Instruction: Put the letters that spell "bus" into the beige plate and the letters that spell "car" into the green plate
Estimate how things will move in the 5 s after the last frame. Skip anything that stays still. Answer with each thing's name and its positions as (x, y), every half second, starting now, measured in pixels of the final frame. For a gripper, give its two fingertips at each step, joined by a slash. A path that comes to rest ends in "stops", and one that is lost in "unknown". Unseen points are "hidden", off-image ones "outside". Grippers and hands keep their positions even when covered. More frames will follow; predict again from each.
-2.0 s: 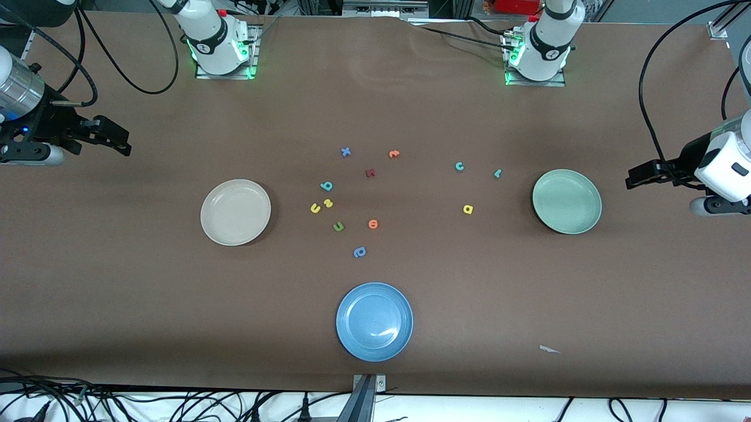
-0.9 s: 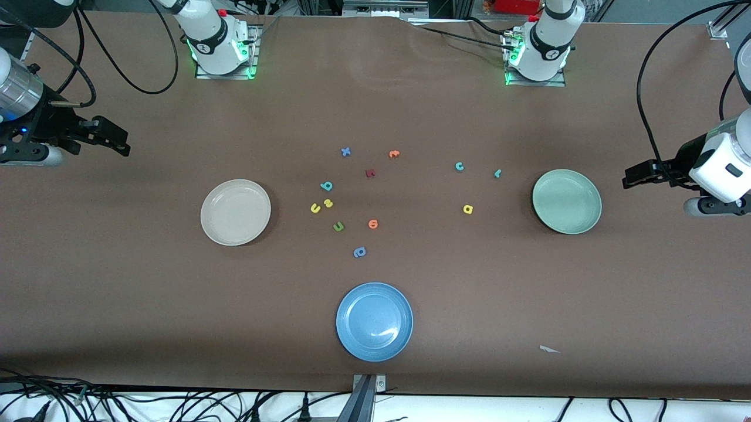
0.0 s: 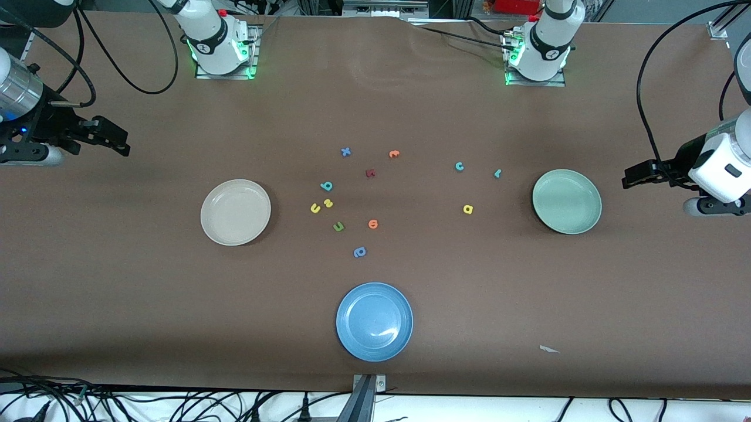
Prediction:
robot's left gripper: (625, 183)/(667, 182) (624, 183)/(667, 182) (625, 183)/(667, 182) (624, 184)/(666, 182) (623, 184)/(666, 182) (623, 184)/(666, 182) (623, 184)/(666, 182) (623, 184)/(665, 182) (623, 184)/(665, 182) (618, 178)/(660, 176) (578, 174)/(615, 170)
robot's right gripper: (81, 151)/(126, 153) (81, 151)/(126, 153) (81, 151)/(126, 153) (81, 151)/(126, 153) (81, 151)/(126, 153) (81, 151)/(126, 153) (81, 151)/(126, 153) (91, 151)/(135, 152) (170, 178)/(209, 179) (241, 188)/(275, 196) (280, 202)/(307, 215)

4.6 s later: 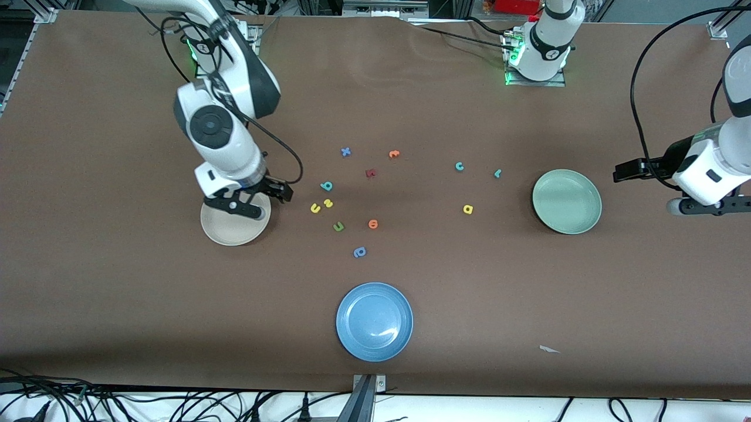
yellow letter u: (315, 209) hidden hidden hidden hidden hidden hidden hidden hidden (239, 216) (239, 216)
robot's left gripper: (615, 177)/(656, 175) (573, 175)/(609, 171) (519, 191)/(551, 180) (479, 214)/(506, 200) (461, 212)/(484, 200) (461, 213)/(482, 204) (456, 210)/(477, 202) (458, 209)/(473, 203) stops
robot's right gripper: (249, 191)/(282, 201) (283, 203)/(308, 216) (300, 202)/(316, 213) (306, 204)/(319, 214) (309, 206)/(318, 212) (307, 209)/(313, 214) (254, 212)/(263, 216) (228, 209)/(246, 216) (240, 202)/(269, 214) (290, 192)/(320, 201) (310, 197)/(338, 203)

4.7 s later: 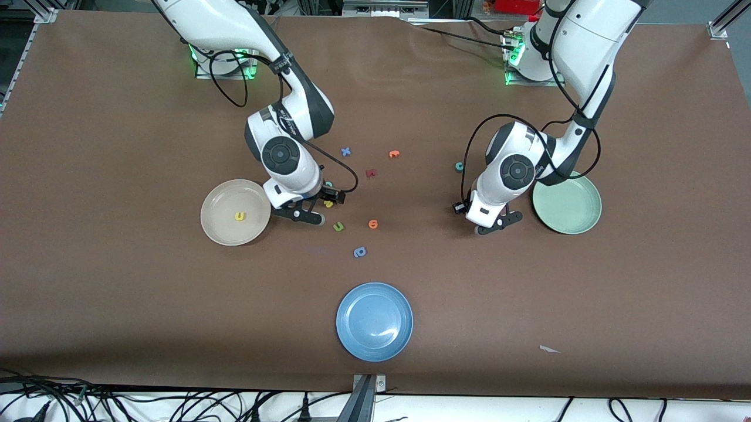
robot's left gripper: (461, 209)/(470, 206) (464, 208)/(473, 205) (506, 201)/(516, 198) (556, 190)/(566, 188) (549, 188)/(561, 187) (537, 186)/(568, 183) (498, 183)/(526, 177) (490, 177)/(514, 171) (486, 176)/(506, 170) (487, 175)/(503, 171) (491, 174)/(498, 172)
robot's right gripper: (304, 194)/(334, 201) (321, 199)/(338, 203) (322, 201)/(335, 204) (329, 203)/(329, 203) (328, 203)/(330, 203) (321, 201)/(339, 204) (321, 198)/(336, 199) (327, 196)/(330, 196) (299, 201)/(302, 201) (233, 203)/(236, 203) (227, 198)/(243, 198)

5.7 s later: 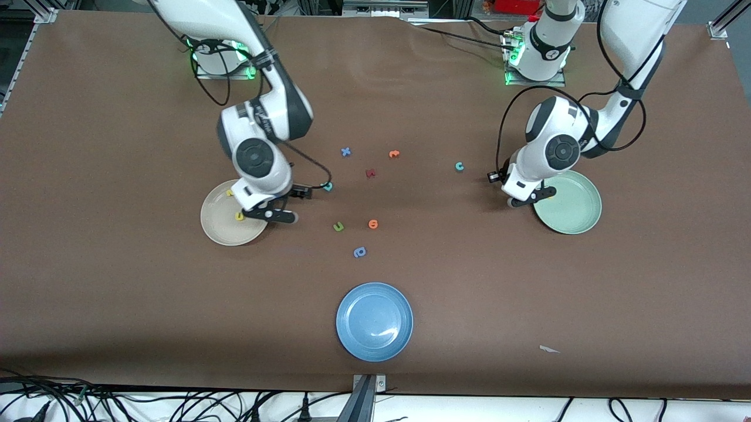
teal letter b: (326, 185) hidden (326, 185) (326, 185) (314, 189) (284, 197) (238, 207) (255, 206) stops
robot's left gripper: (496, 177)/(501, 175) (545, 180)/(550, 179) (566, 188)/(571, 187) (555, 192)/(575, 188) (500, 183)/(529, 174) (457, 171)/(482, 160) (447, 171)/(470, 160) (445, 168)/(468, 157) (448, 166)/(460, 160) stops
robot's right gripper: (270, 192)/(300, 197) (316, 183)/(339, 194) (322, 181)/(341, 190) (325, 184)/(337, 190) (326, 187)/(333, 191) (281, 196)/(290, 199) (232, 201)/(241, 203) (223, 197)/(250, 201) (209, 186)/(245, 190) (164, 172)/(206, 174) (89, 162)/(134, 164)

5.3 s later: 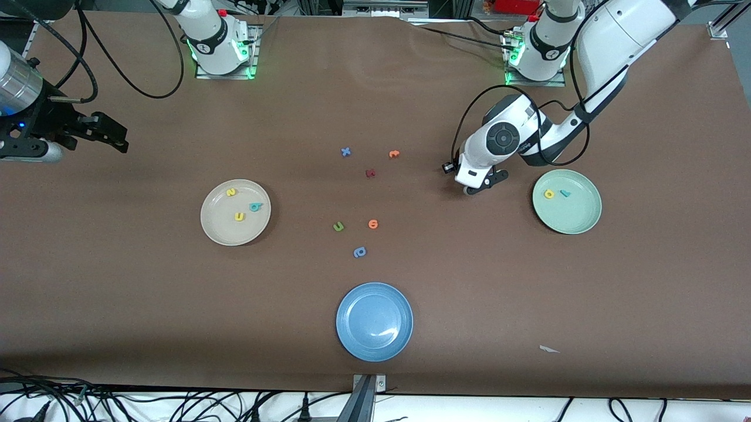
robot's left gripper: (452, 166)/(457, 163) (455, 169)/(461, 166) (504, 187)/(510, 184) (554, 192)/(560, 190) (561, 199)/(577, 194) (587, 205)/(619, 194) (620, 200)/(658, 188) (630, 200)/(671, 189) (641, 200)/(681, 189) (630, 204)/(671, 196) (628, 202)/(668, 194)

